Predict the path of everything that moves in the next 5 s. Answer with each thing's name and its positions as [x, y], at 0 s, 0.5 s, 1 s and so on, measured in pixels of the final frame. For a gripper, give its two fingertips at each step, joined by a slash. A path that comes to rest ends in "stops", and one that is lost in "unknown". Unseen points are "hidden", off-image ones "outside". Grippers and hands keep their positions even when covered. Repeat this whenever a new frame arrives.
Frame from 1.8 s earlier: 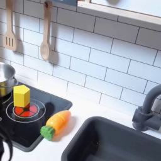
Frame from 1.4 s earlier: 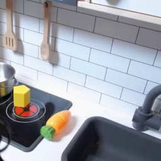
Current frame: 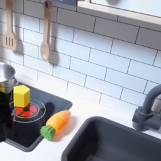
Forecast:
black robot gripper: [2, 140]/[0, 143] [3, 126]/[0, 131] [2, 111]/[0, 116] [0, 102]/[0, 108] [3, 88]/[0, 94] [7, 71]/[0, 77] [11, 54]/[0, 61] [15, 46]/[0, 52] [15, 36]/[0, 41] [15, 32]/[0, 36] [10, 43]/[0, 47]

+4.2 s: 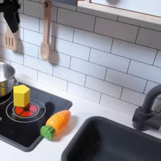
black robot gripper: [15, 32]/[0, 36] [14, 34]/[0, 38] [7, 48]/[0, 52] [2, 47]/[0, 51] [4, 30]/[0, 35] [10, 37]/[0, 43] [14, 43]/[0, 50] [12, 47]/[0, 54] [10, 51]/[0, 58] [10, 51]/[0, 58] [12, 49]/[0, 56]

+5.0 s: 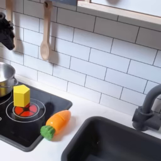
black robot gripper: [12, 49]/[0, 56] [21, 37]/[3, 44] [25, 26]/[6, 32] [19, 19]/[11, 21] [21, 12]/[15, 15] [22, 5]/[17, 7] outside outside outside outside outside

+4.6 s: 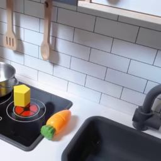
black robot gripper: outside outside outside outside [18, 6]/[13, 7] [9, 16]/[4, 17] outside outside outside outside outside

